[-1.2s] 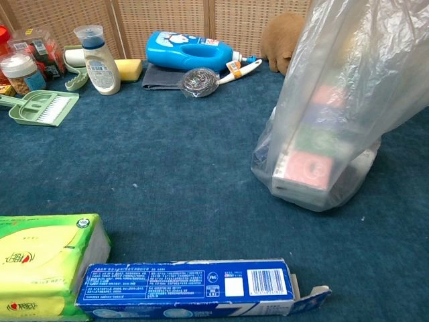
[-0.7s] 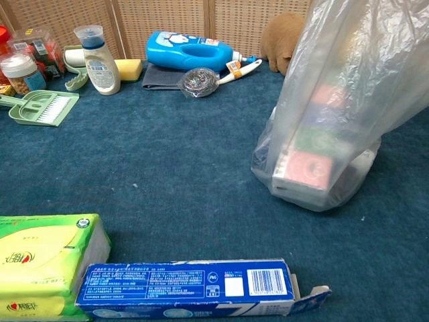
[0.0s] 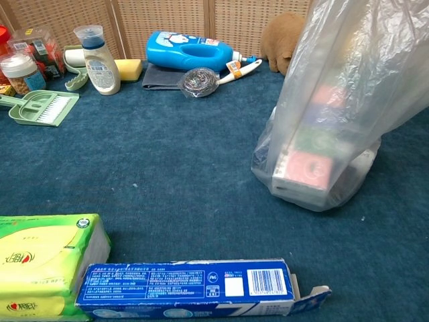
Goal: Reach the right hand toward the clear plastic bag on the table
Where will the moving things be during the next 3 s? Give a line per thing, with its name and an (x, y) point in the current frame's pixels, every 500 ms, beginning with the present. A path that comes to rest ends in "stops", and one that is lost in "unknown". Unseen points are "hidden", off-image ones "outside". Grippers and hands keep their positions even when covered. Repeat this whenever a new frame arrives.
clear plastic bag with packages: (340, 99) (340, 99) (339, 98) (338, 98) (332, 100) (322, 98) (288, 62)

